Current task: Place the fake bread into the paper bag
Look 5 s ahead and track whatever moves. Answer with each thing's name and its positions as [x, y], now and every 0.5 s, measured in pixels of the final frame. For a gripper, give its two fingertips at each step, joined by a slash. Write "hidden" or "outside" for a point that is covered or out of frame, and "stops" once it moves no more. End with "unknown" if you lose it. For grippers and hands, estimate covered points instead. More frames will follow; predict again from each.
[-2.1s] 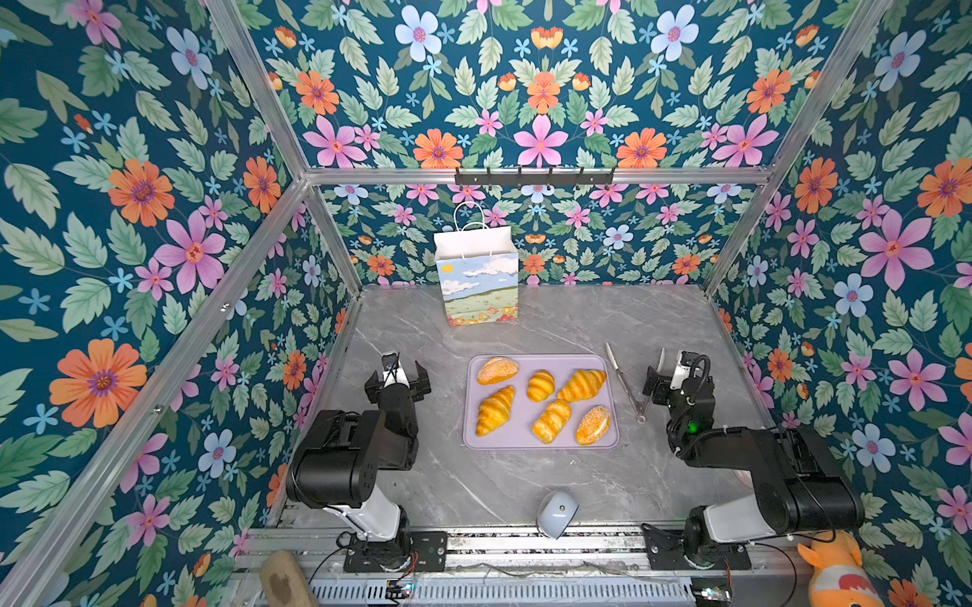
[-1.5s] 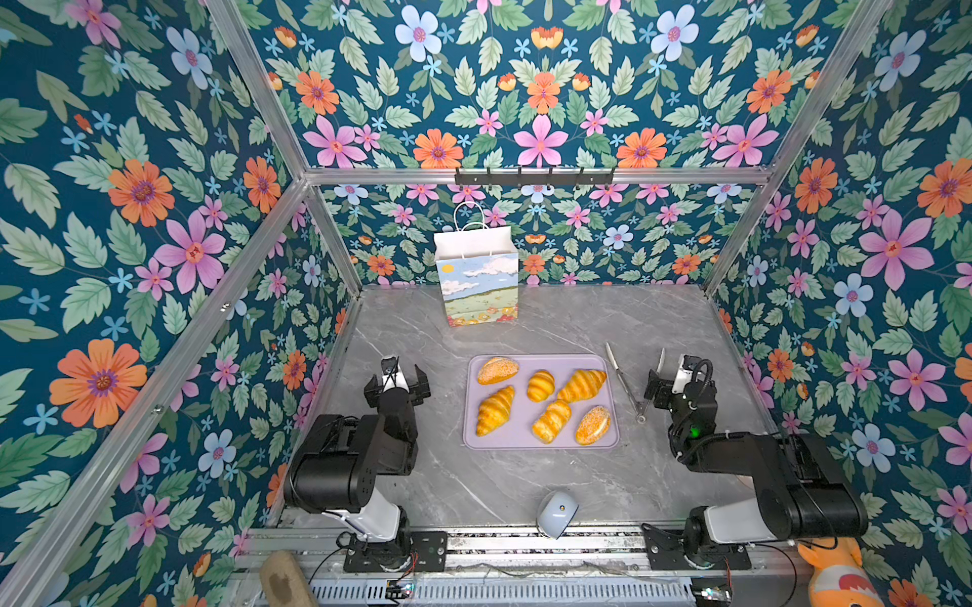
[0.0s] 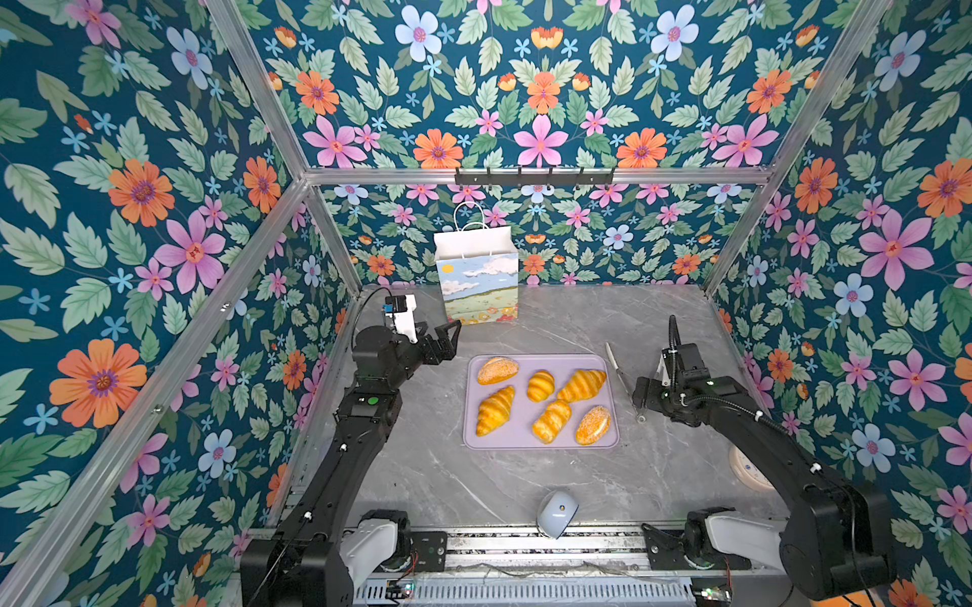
paper bag with landscape print: [478, 278] [478, 278] [478, 278] [478, 278] [479, 278] [487, 281] [515, 293] [528, 299] stops
left gripper: [447, 326]/[462, 320] [444, 306]/[459, 303] [436, 271]/[449, 271] [431, 239]/[444, 239] [439, 248]/[447, 249] [449, 252]/[455, 252] [474, 261]/[480, 261] [486, 267]/[492, 267] [475, 269]/[485, 269] [464, 271]/[478, 271] [455, 291]/[469, 291]

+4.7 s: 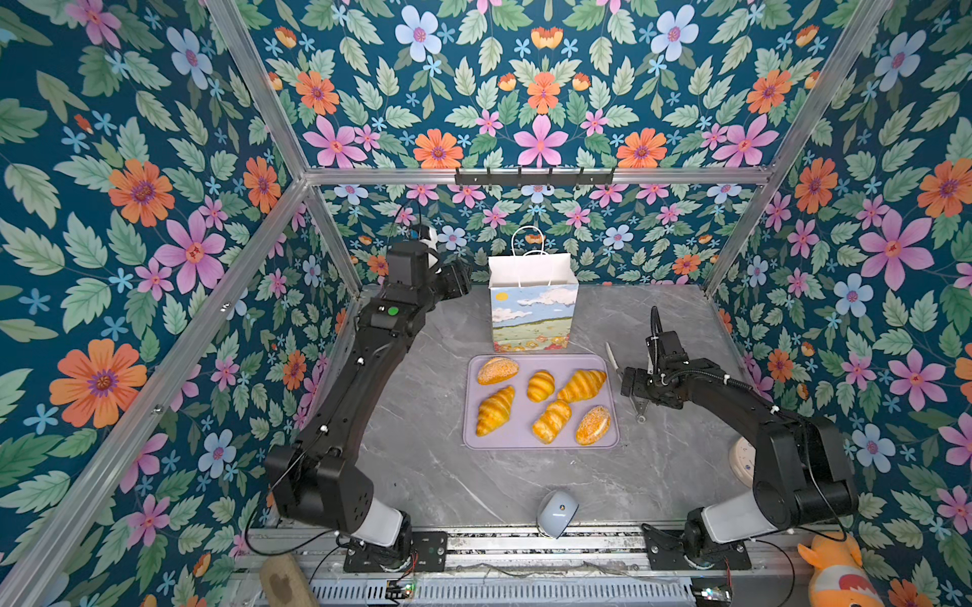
metal tongs with white tips: [624, 381] [624, 381] [624, 381] [632, 381] [639, 378] [638, 371] [613, 406] [598, 427] stops
left gripper: [460, 272]/[475, 272] [451, 303]/[465, 303] [456, 300]/[471, 299] [461, 294]/[474, 292] [471, 289]/[485, 290] [503, 302]/[524, 316] [542, 356]/[554, 374] [567, 392]/[573, 412] [573, 402]/[574, 420] [577, 411]/[574, 428] [582, 416]/[577, 426]
right gripper: [620, 393]/[633, 379] [618, 392]/[635, 381] [617, 390]/[636, 382] [624, 388]/[640, 384] [631, 385]/[643, 383] [631, 380]/[642, 377] [603, 407]/[619, 402] [587, 424]/[605, 418] [589, 427]/[605, 420] stops

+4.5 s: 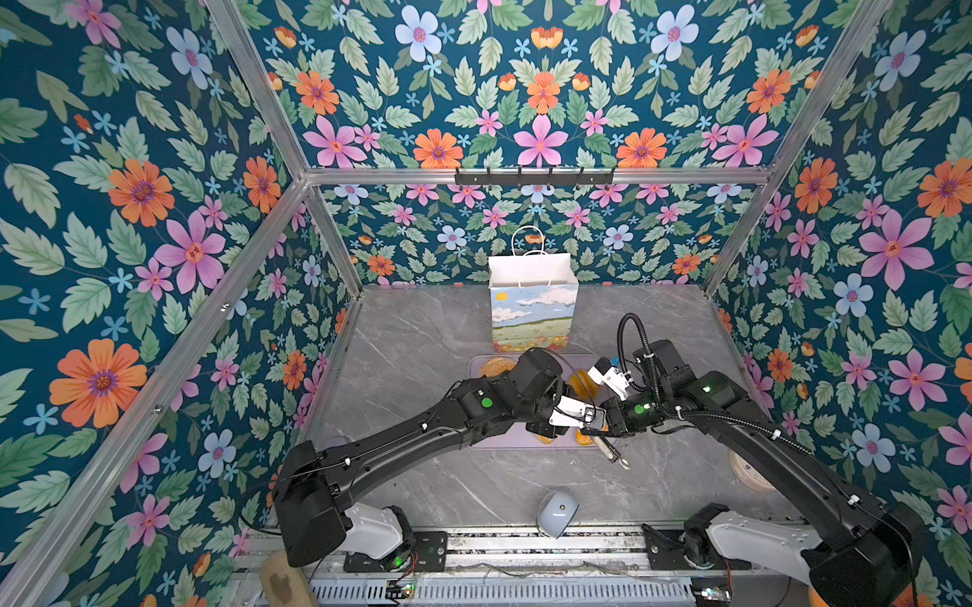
left gripper: [577, 411]/[574, 428] [582, 416]/[577, 426] [576, 419]/[573, 428] [576, 419]/[573, 428] [576, 419]/[573, 428] [576, 419]/[573, 428] [576, 419]/[573, 428] [576, 418]/[573, 427] [576, 415]/[572, 427] [573, 404]/[570, 424] [558, 384]/[560, 406]

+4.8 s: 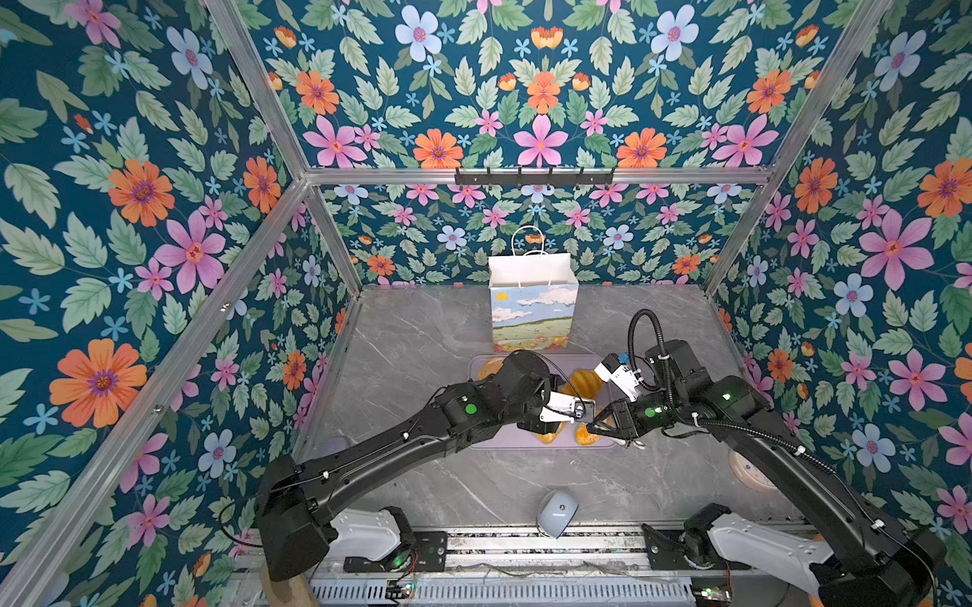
metal tongs with white tips: [603, 423] [627, 423] [649, 424] [639, 436] [628, 441] [623, 438] [618, 436] [615, 432] stops
left gripper: [568, 390]/[568, 416] [537, 372]/[545, 388] [507, 355]/[524, 361] stops
right gripper: [588, 429]/[598, 417] [617, 430]/[627, 419] [644, 433]/[655, 422] [632, 443]/[643, 432] [618, 447]/[629, 435] [614, 445]/[624, 433] [609, 443]/[620, 431] [606, 442]/[617, 429] stops

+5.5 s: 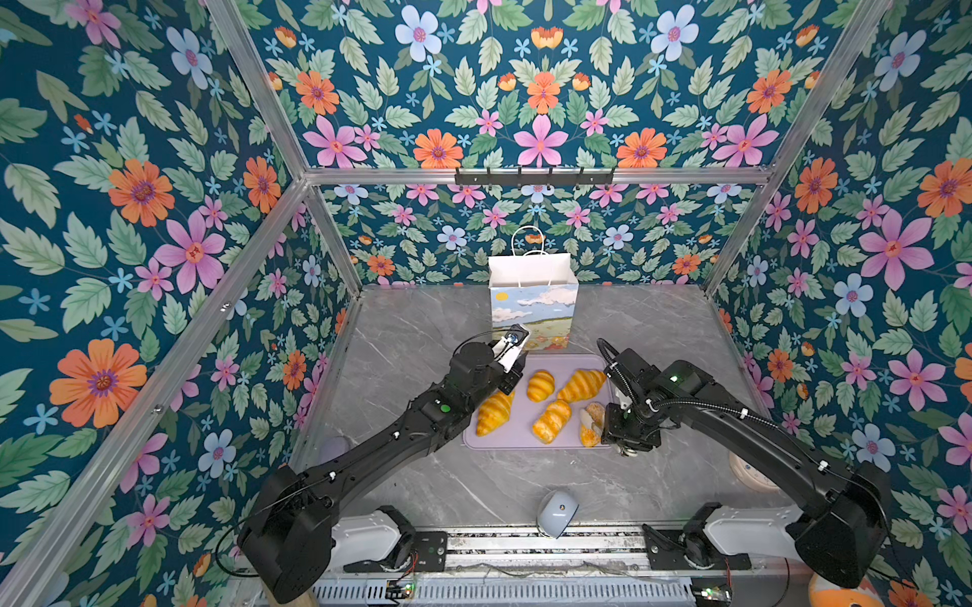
metal tongs with white tips: [609, 429] [608, 429] [613, 422] [622, 392] [634, 339] [632, 290] [612, 262] [591, 260] [582, 266] [576, 272] [572, 276]
oval sugared bread roll: [592, 425] [591, 425] [594, 416] [598, 373] [607, 313] [602, 260] [581, 235] [557, 238] [546, 248] [541, 257] [538, 264]
left gripper: [510, 357]/[527, 363] [510, 357]/[527, 363] [511, 354]/[527, 359] [505, 329]/[521, 331] [491, 291]/[505, 290] [491, 274]/[504, 273] stops
right gripper: [601, 437]/[612, 426] [601, 436]/[611, 426] [607, 429]/[617, 419] [621, 402]/[630, 392] [635, 351]/[644, 342] [634, 304]/[643, 295] [619, 278]/[628, 269] [602, 275]/[611, 265] [594, 280]/[603, 271] [590, 286]/[598, 276] [587, 290]/[595, 279]

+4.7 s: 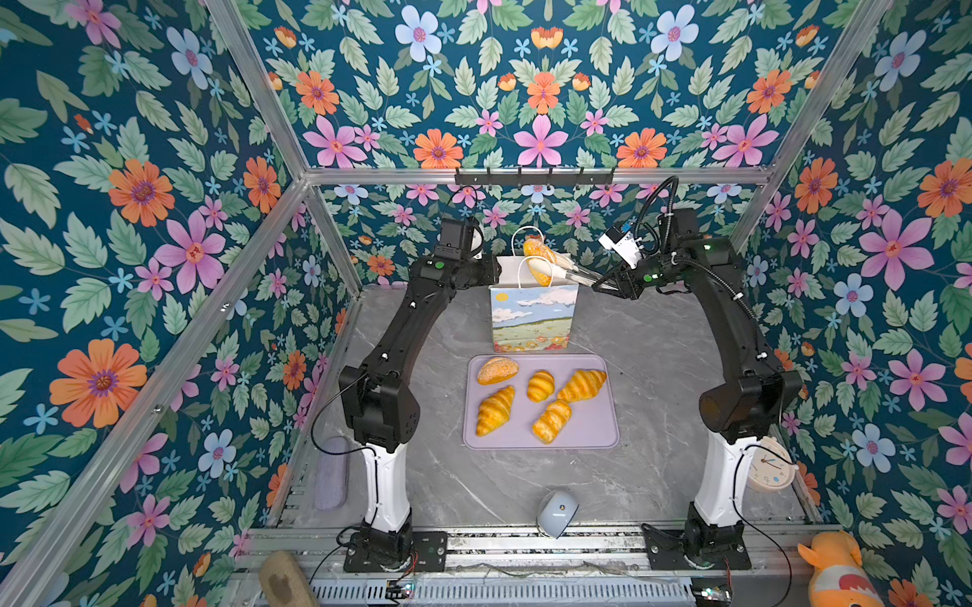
metal tongs with white tips: [574, 275] [570, 277] [566, 279] [564, 281] [566, 278] [571, 272] [599, 290] [620, 337] [630, 395] [620, 399] [611, 399]
left gripper: [495, 270]/[501, 270] [495, 272]/[501, 272] [495, 273]/[501, 273] [495, 275]/[501, 275] [495, 276]/[501, 276] [493, 276]/[500, 276] [484, 277]/[494, 277] [469, 290]/[481, 290] [463, 311]/[477, 311] stops
right gripper: [589, 288]/[597, 278] [585, 290]/[593, 280] [582, 293]/[589, 282] [579, 294]/[586, 284] [581, 293]/[589, 280] [589, 287]/[598, 273] [611, 306]/[622, 293] [624, 352]/[635, 340] [630, 407]/[641, 395] [620, 410]/[630, 398] [610, 409]/[620, 396]

